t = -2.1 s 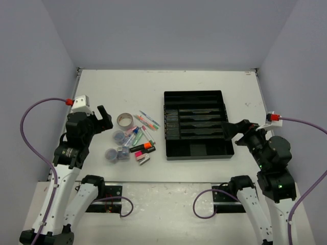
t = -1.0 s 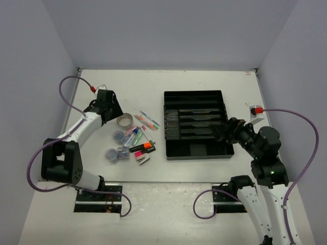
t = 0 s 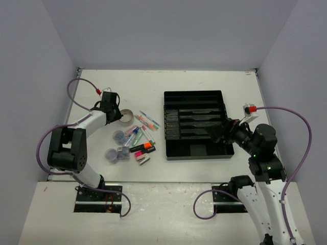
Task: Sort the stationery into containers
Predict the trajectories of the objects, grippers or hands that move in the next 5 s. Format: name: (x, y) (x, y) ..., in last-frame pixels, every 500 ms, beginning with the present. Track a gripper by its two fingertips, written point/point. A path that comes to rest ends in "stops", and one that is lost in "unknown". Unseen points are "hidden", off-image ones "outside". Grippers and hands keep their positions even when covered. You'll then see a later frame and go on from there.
beige tape roll: (126, 117) (127, 116) (136, 112) (160, 123) (166, 125) (166, 125) (180, 122) (186, 136) (186, 144) (185, 147) (184, 148)
robot's left gripper: (117, 117)/(118, 117) (117, 117)/(117, 117) (128, 110)/(128, 110) (157, 120)/(157, 120) (158, 120)/(158, 120) (152, 116)/(160, 118) (124, 109)/(145, 110) (100, 116)/(123, 114) (104, 122)/(125, 122) stops
robot's right gripper: (206, 127)/(219, 125) (205, 127)/(219, 125) (190, 129)/(202, 126) (171, 125)/(180, 123) (174, 124)/(176, 124) (174, 122)/(175, 122) (188, 120)/(189, 120) (195, 136)/(195, 136) (195, 143)/(195, 142) (194, 144)/(194, 144) (188, 145)/(199, 143)

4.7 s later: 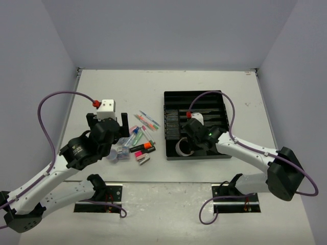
clear paper clip jar: (119, 137) (119, 137) (119, 137) (119, 137) (119, 137) (119, 137) hidden hidden hidden (179, 94) (180, 97)
robot's left gripper: (103, 122)/(125, 122) (103, 122)/(125, 122) (102, 122)/(124, 122) (88, 124)/(110, 120) (88, 128)/(109, 122) (80, 131)/(99, 122) (83, 130)/(103, 123) (85, 129)/(105, 122) stops
robot's right gripper: (191, 146)/(197, 145) (187, 143)/(198, 141) (183, 140)/(191, 138) (141, 153)/(152, 143) (123, 146)/(137, 138) (111, 143)/(125, 135) (115, 142)/(125, 136) (118, 138)/(127, 132) (153, 88)/(164, 86) (176, 90)/(186, 90) (174, 96)/(187, 96)

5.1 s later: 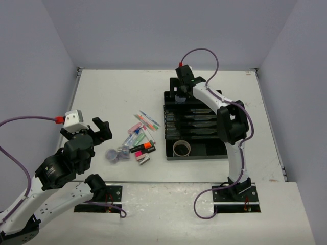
clear paper clip jar: (111, 156) (111, 156) (111, 156) (111, 156) hidden hidden hidden hidden (196, 96) (195, 97) (194, 98)
robot's left gripper: (87, 128)/(107, 122) (84, 129)/(104, 122) (80, 130)/(100, 122) (79, 128)/(97, 120) (79, 127)/(98, 119) (79, 127)/(98, 119) (92, 123)/(110, 118) (83, 125)/(102, 117) (87, 124)/(107, 118) stops
robot's right gripper: (173, 96)/(189, 96) (143, 108)/(159, 103) (111, 149)/(126, 139) (106, 159)/(117, 146) (107, 161)/(113, 150) (105, 161)/(111, 151) (119, 149)/(125, 140) (170, 97)/(181, 95) (192, 88)/(202, 88) (191, 94)/(201, 94) (187, 93)/(202, 92)

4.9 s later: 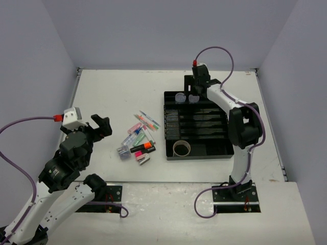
clear paper clip jar: (124, 153) (124, 153) (124, 153) (130, 146) (135, 140) (141, 134) (154, 130) (163, 127) (163, 126) (172, 114) hidden
robot's left gripper: (88, 124)/(107, 118) (107, 131)/(127, 127) (112, 150)/(131, 146) (115, 152)/(130, 149) (117, 152)/(127, 150) (133, 136)/(141, 133) (154, 129)/(158, 126) (157, 130)/(161, 127) (158, 130)/(162, 126) (146, 122)/(157, 116) (115, 118)/(130, 114)
robot's right gripper: (187, 93)/(202, 92) (191, 90)/(208, 90) (189, 97)/(205, 97) (188, 97)/(205, 97) (188, 97)/(205, 97) (161, 132)/(169, 119) (164, 140)/(170, 122) (158, 136)/(165, 122) (158, 134)/(163, 124) (160, 125)/(168, 116) (199, 88)/(210, 89)

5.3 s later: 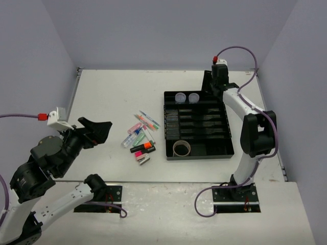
robot's left gripper: (95, 126)/(111, 122) (88, 128)/(106, 123) (85, 127)/(103, 123) (84, 127)/(102, 123) (82, 128)/(100, 123) (91, 125)/(112, 121) (85, 132)/(106, 127) (83, 132)/(103, 126) (81, 132)/(101, 127) stops
robot's right gripper: (204, 87)/(215, 88) (202, 94)/(212, 95) (203, 94)/(213, 95) (202, 95)/(213, 96) (202, 94)/(214, 96) (186, 86)/(201, 85) (152, 103)/(158, 101) (149, 111)/(154, 110) (150, 115)/(155, 113) (149, 117)/(154, 116) (151, 120)/(155, 119)

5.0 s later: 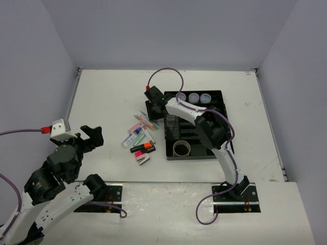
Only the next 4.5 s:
blue pen: (150, 118) (151, 118) (152, 117) (153, 115) (157, 108) (175, 100) (198, 103) (198, 105) (198, 107) (198, 109)
robot's right gripper: (151, 120)/(155, 119) (152, 120)/(155, 120) (154, 120)/(156, 120) (156, 120)/(157, 119) (152, 109)/(153, 108) (188, 104)/(189, 104) (198, 104)/(198, 105) (196, 104)/(196, 106) (197, 107)/(198, 109) (196, 97)/(198, 107)

